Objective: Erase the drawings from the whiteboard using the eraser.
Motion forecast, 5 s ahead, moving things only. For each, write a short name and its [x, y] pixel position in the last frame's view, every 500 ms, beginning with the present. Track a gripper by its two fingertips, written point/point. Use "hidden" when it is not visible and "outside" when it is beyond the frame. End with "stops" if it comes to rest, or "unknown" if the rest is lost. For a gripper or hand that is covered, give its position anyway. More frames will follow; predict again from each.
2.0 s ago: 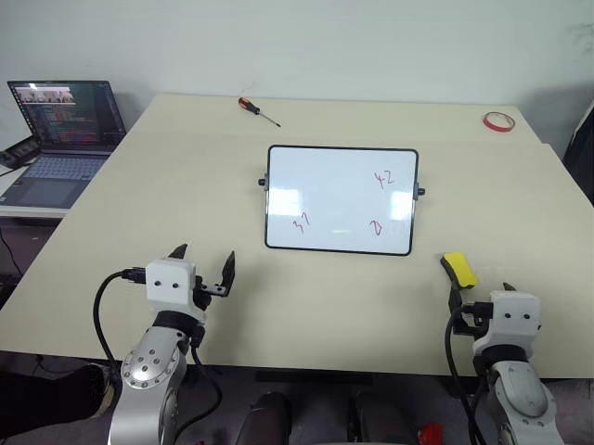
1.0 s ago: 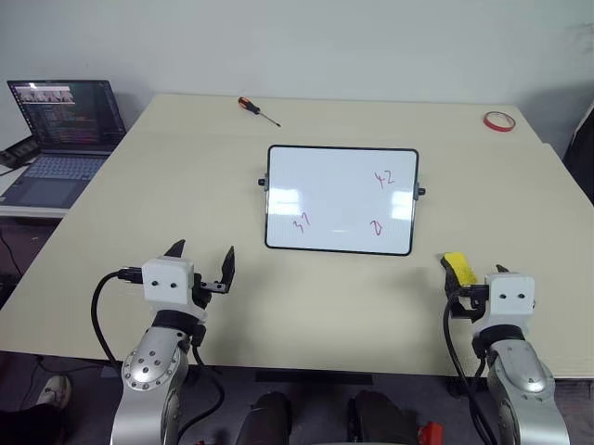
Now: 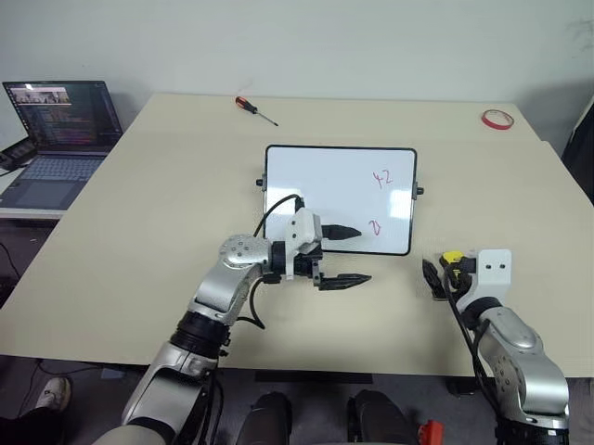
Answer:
yellow and black eraser: [457, 268] [458, 268] [458, 268] [459, 266] [461, 264] [460, 241] [420, 180] [392, 177] [401, 199] [386, 179] [390, 196]
left gripper: [362, 234]/[372, 277] [362, 239]/[370, 283] [363, 239]/[371, 284] [364, 240]/[372, 284] [364, 239]/[373, 284] [361, 192]/[380, 236] [318, 193]/[346, 221] [322, 191]/[350, 219] stops
right gripper: [423, 259]/[470, 254] [434, 254]/[477, 253] [436, 255]/[478, 254] [440, 255]/[476, 254] [443, 254]/[473, 253] [444, 232]/[471, 233] [403, 174]/[430, 174] [378, 172]/[404, 171] [387, 195]/[412, 192] [372, 174]/[397, 172] [376, 192]/[401, 189]

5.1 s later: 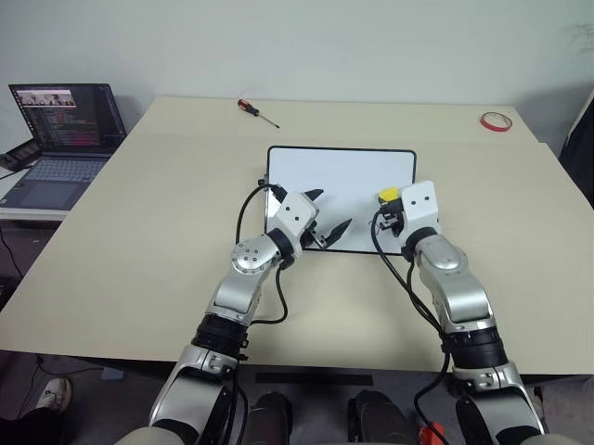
yellow and black eraser: [392, 202] [398, 201] [386, 211] [373, 220] [382, 230] [391, 239] [397, 241] [385, 236] [346, 216] [317, 201] [303, 222]
left gripper: [324, 190]/[352, 219] [320, 197]/[348, 228] [316, 215]/[343, 246] [320, 222]/[347, 253] [320, 221]/[347, 251] [319, 220]/[347, 251] [318, 220]/[345, 252] [298, 226]/[327, 253] [249, 239]/[285, 254] [250, 234]/[287, 249] [253, 228]/[290, 243]
right gripper: [379, 198]/[403, 195] [381, 195]/[407, 189] [369, 207]/[392, 199] [358, 218]/[378, 208] [368, 228]/[387, 219] [377, 237]/[396, 228] [384, 240]/[402, 230] [369, 233]/[389, 224] [328, 211]/[349, 202] [303, 202]/[320, 189] [292, 224]/[306, 211]

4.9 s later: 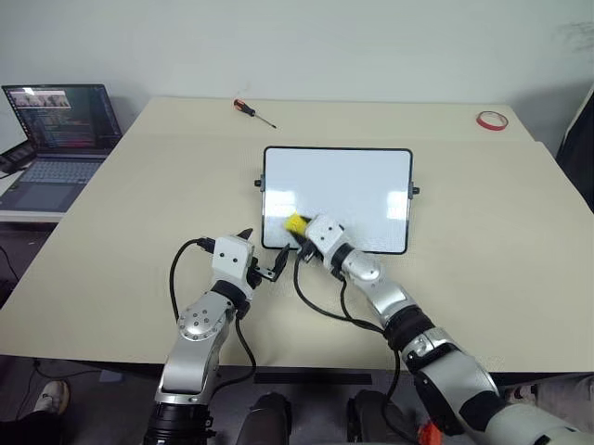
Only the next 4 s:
yellow and black eraser: [300, 227] [316, 199] [312, 225] [339, 226] [382, 223] [436, 228] [456, 263] stops
left gripper: [252, 228]/[290, 243] [254, 228]/[291, 243] [259, 227]/[295, 242] [275, 219]/[310, 240] [300, 210]/[329, 239] [338, 205]/[358, 247] [382, 235]/[386, 281] [378, 241]/[381, 287] [373, 240]/[376, 286]
right gripper: [289, 230]/[303, 217] [303, 200]/[318, 188] [301, 227]/[314, 213] [327, 226]/[343, 215] [367, 219]/[389, 212] [420, 224]/[446, 221] [442, 259]/[468, 253] [440, 262]/[468, 257] [436, 261]/[477, 255]

